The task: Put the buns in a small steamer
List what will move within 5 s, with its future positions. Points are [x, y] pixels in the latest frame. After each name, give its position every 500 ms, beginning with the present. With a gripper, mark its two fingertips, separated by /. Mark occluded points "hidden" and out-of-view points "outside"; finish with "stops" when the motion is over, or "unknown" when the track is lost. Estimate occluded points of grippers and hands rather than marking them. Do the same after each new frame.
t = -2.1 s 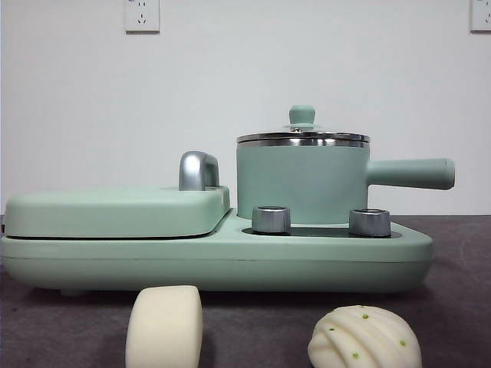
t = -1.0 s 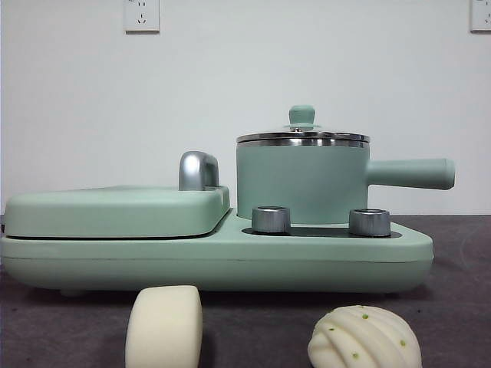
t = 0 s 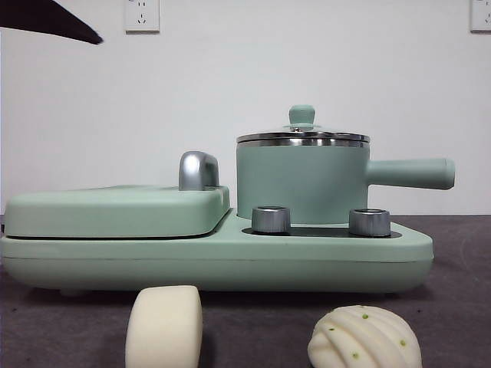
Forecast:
glass pot lid with green knob: [303, 130] [303, 130] [303, 130] [303, 130] [303, 130] [302, 130] [298, 113] [257, 92] [185, 90] hidden [149, 93]
plain white bun: [164, 330] [164, 330] [164, 330] [164, 330] [164, 330] [164, 330] [164, 330] [164, 330] [164, 330] [165, 330] [177, 308]
left gripper: [101, 41]/[132, 0] [173, 59]/[218, 6] [238, 90]/[283, 51] [271, 118]/[321, 100] [282, 127]/[325, 119] [291, 123]/[317, 119] [287, 103]/[313, 99] [248, 79]/[272, 76] [176, 77]/[197, 75] [144, 81]/[166, 79] [142, 81]/[164, 80]
right gripper: outside outside outside outside outside outside outside outside [183, 88]/[303, 154] [93, 303]/[234, 303] [149, 316]/[207, 310]

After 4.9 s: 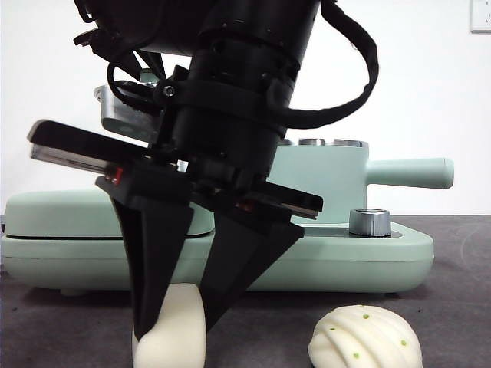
plain white bun: [170, 330] [227, 152] [282, 123] hidden hidden hidden hidden hidden hidden hidden hidden
swirled bun with green flecks: [364, 344] [364, 344] [364, 344] [364, 344] [364, 344] [364, 344] [364, 344] [364, 344] [364, 344] [362, 333] [347, 249]
right gripper: [141, 339]/[201, 333] [206, 151]/[246, 146] [270, 122]/[297, 120] [272, 163]/[298, 163] [261, 156]/[311, 163] [251, 105]/[310, 121] [293, 13]/[358, 50] [394, 91]/[476, 142] [337, 303]/[428, 298] [341, 354]/[409, 329] [331, 259]/[383, 242]

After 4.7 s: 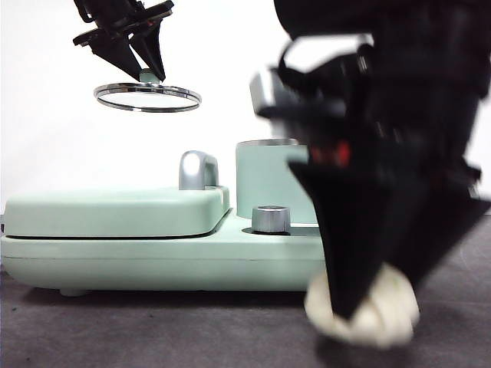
glass pot lid with green knob: [148, 94] [147, 95] [147, 96] [147, 96] [147, 96] [192, 90] [237, 84] [287, 74] [301, 107] [305, 125] [303, 129]
swirled bun with green flecks: [361, 304] [334, 201] [317, 136] hidden hidden hidden hidden hidden hidden hidden hidden
left gripper: [141, 81]/[163, 81] [140, 82]/[163, 81] [140, 83]/[163, 82] [140, 83]/[163, 82] [140, 83]/[163, 82] [181, 74]/[206, 73] [223, 65]/[251, 65] [271, 53]/[302, 51] [286, 91]/[316, 88] [292, 114]/[320, 111] [292, 121]/[318, 118]
right gripper: [344, 317]/[405, 293] [320, 208]/[363, 197] [306, 148]/[337, 146] [304, 162]/[344, 161] [295, 151]/[346, 153] outside outside outside outside outside outside

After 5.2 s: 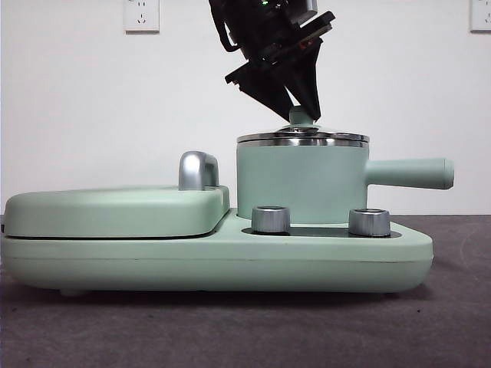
left gripper: [292, 123]/[318, 120] [266, 110]/[316, 88] outside outside outside outside outside outside outside outside outside

